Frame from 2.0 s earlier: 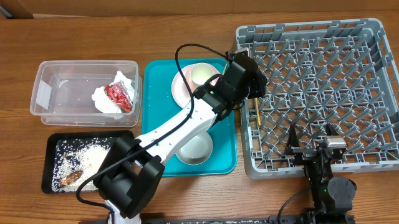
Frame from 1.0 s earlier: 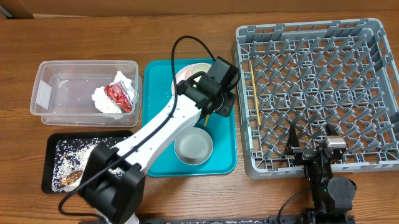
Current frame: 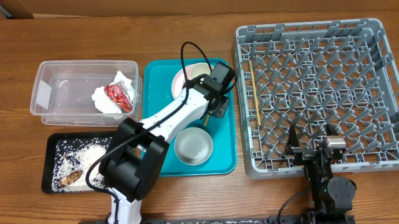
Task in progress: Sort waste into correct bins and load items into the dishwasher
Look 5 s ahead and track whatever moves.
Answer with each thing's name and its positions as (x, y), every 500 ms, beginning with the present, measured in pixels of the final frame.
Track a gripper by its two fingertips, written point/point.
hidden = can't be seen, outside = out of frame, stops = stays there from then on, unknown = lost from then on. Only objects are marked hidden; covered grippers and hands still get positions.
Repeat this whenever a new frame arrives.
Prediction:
wooden chopstick: (255, 93) (255, 93) (255, 93) (255, 92) (256, 89) (256, 87) stops
wooden chopstick: (216, 95) (216, 95) (217, 95) (223, 86) (233, 63) hidden hidden (256, 99) stops
robot's left gripper: (210, 104)/(217, 107) (211, 103)/(216, 105) (212, 104)/(214, 105) (221, 97)/(222, 98) (235, 71)/(235, 71) (250, 77)/(251, 77) (254, 85)/(256, 84) (254, 87)/(260, 86) (231, 88)/(239, 88) (167, 60)/(180, 57) (109, 67)/(137, 51)

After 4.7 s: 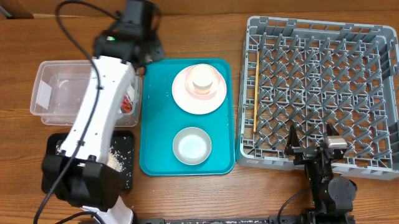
wooden chopstick: (257, 84) (257, 84) (257, 84) (257, 86) (257, 89) (257, 91) stops
wooden chopstick: (256, 99) (256, 99) (256, 99) (257, 102) (258, 105) (259, 107) stops
robot's left gripper: (140, 56)/(154, 50) (103, 71)/(131, 54) stops
robot's right gripper: (293, 125)/(328, 124) (285, 126)/(318, 119) (275, 53)/(303, 55) (237, 87)/(252, 87) (248, 104)/(250, 104) (249, 103)/(258, 102) (239, 83)/(266, 81) (238, 87)/(254, 86) (243, 84)/(245, 84) (245, 82)/(251, 82) (246, 90)/(249, 90)

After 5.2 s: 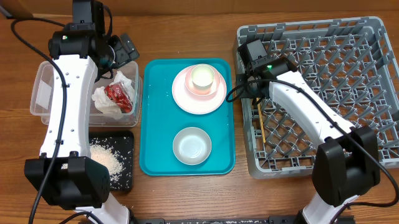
robot's right gripper: (246, 90)/(249, 90) (244, 90)/(252, 89) (242, 76)/(259, 75) (244, 70)/(266, 68) (227, 74)/(259, 73) (221, 78)/(251, 77) (217, 74)/(237, 73) (213, 78)/(213, 78) (187, 83)/(192, 81) (183, 87)/(193, 83) (188, 85)/(200, 79)

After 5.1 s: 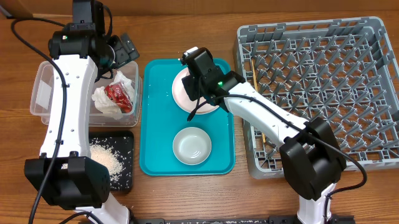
robot's right gripper: (188, 84)/(200, 78) (189, 83)/(199, 78) (190, 84)/(199, 78) (189, 82)/(200, 76) (189, 86)/(203, 79) (196, 84)/(205, 79) (198, 84)/(206, 80) (200, 83)/(204, 81) stops

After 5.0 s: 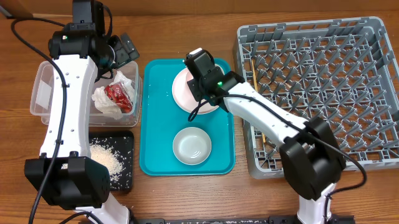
cream cup: hidden hidden (256, 71) (255, 72) (252, 73) (258, 76) (260, 73) (260, 73) (262, 72) (265, 72) (268, 71)
robot's right gripper: (203, 81)/(203, 81) (211, 74)/(211, 74) (254, 67)/(254, 67) (253, 68)/(253, 68) (250, 70)/(250, 70) (256, 74)/(258, 74) (261, 75)/(269, 74) (268, 77)/(277, 76) (272, 77)/(281, 76) (278, 77)/(287, 77) (283, 75)/(293, 76)

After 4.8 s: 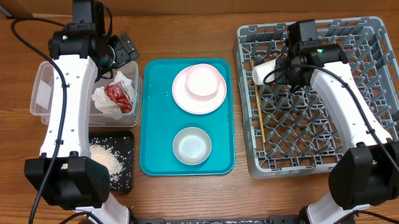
cream cup: (267, 71) (271, 72) (275, 73) (276, 73) stops
small pink bowl: (203, 82) (203, 82) (203, 82) (203, 82) (203, 82) (203, 82) (204, 82) (205, 82) (203, 81) (212, 79) (239, 81)
robot's right gripper: (282, 77)/(291, 77) (284, 69)/(293, 70) (257, 67)/(265, 68) (213, 78)/(223, 77) (190, 89)/(198, 85) (190, 91)/(197, 87) (190, 93)/(197, 90) (192, 96)/(198, 92) (195, 93)/(195, 93) (197, 81)/(197, 81) (236, 86)/(236, 86)

